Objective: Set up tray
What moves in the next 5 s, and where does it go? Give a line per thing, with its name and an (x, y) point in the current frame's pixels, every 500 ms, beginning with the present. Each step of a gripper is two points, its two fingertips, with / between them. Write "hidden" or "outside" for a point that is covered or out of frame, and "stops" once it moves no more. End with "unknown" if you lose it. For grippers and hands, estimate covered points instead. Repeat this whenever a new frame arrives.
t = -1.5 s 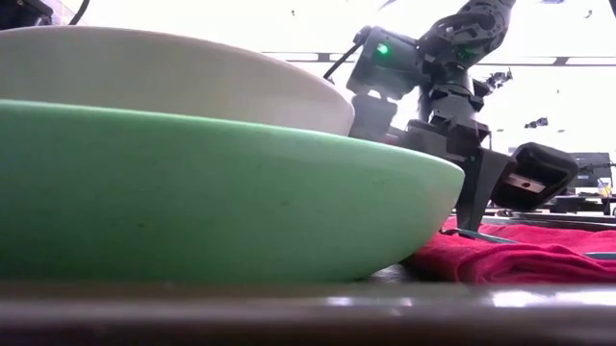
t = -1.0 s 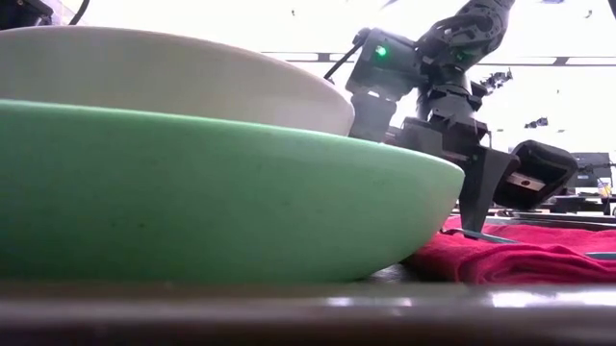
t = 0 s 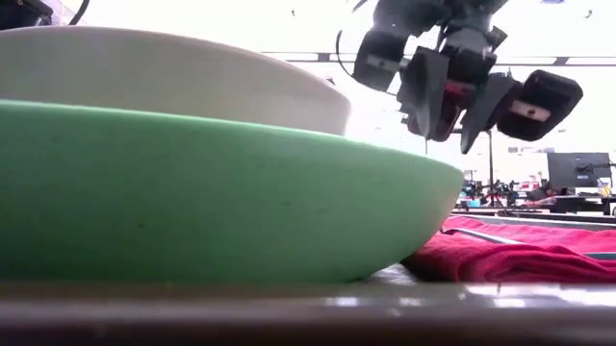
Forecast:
robot's left gripper: (99, 127)/(91, 125) (99, 127)/(91, 124) (99, 127)/(91, 124) (120, 89)/(112, 86) (132, 85)/(126, 84) stops
robot's right gripper: (424, 134)/(450, 144) (436, 72)/(458, 82) (450, 65)/(470, 76) (448, 65)/(467, 78) (446, 69)/(462, 82) (513, 96)/(534, 104) (547, 98)/(574, 103) (561, 119)/(589, 123) (552, 165)/(578, 166) (532, 190)/(555, 190) (540, 213)/(563, 211)

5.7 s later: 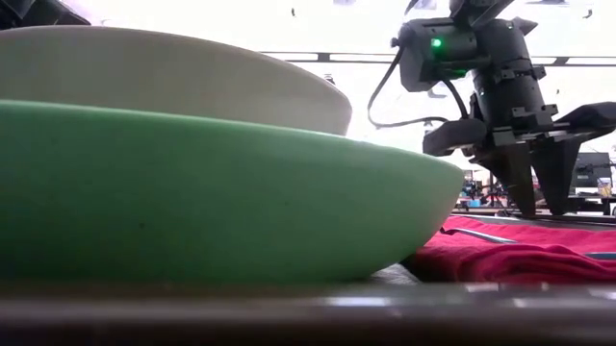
robot's right gripper: (529, 219)/(550, 217) (526, 221)/(547, 219) (547, 244)/(568, 241) (542, 253)/(563, 250) (541, 253)/(562, 251) (543, 253)/(557, 251) (551, 252)/(552, 252) (554, 247)/(555, 247) (563, 234)/(564, 233) (549, 190)/(549, 190) (501, 151)/(501, 151)

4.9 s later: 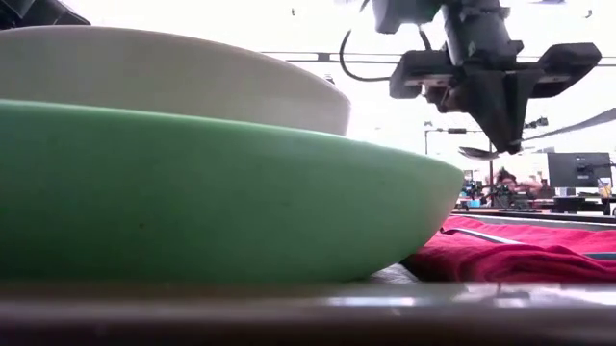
teal-handled spoon: (552, 134) (507, 115) (461, 97) (456, 103) (454, 115) (464, 144) (475, 160) (480, 162) (484, 164) (488, 178) (494, 200)
robot's right gripper: (505, 155)/(506, 155) (457, 132)/(457, 133) (421, 133)/(422, 133) (394, 132)/(394, 132) (396, 155)/(396, 155) (398, 176)/(398, 176) (404, 183)/(404, 183) (403, 184)/(403, 184) (398, 177)/(398, 177) (409, 197)/(409, 197) (407, 222)/(407, 222)

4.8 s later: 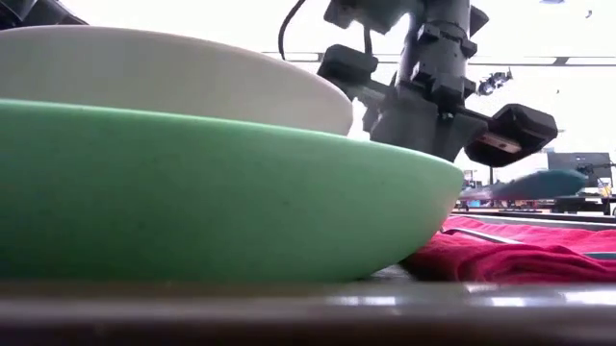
teal-handled spoon: (494, 193) (494, 211) (494, 229) (493, 246) stops
robot's right gripper: (410, 206)/(410, 206) (413, 227)/(413, 227) (414, 229)/(414, 229) (402, 225)/(404, 226) (407, 232)/(409, 233) (410, 231)/(413, 232) (406, 230)/(409, 231) (409, 206)/(412, 207) (459, 142)/(462, 142) outside outside

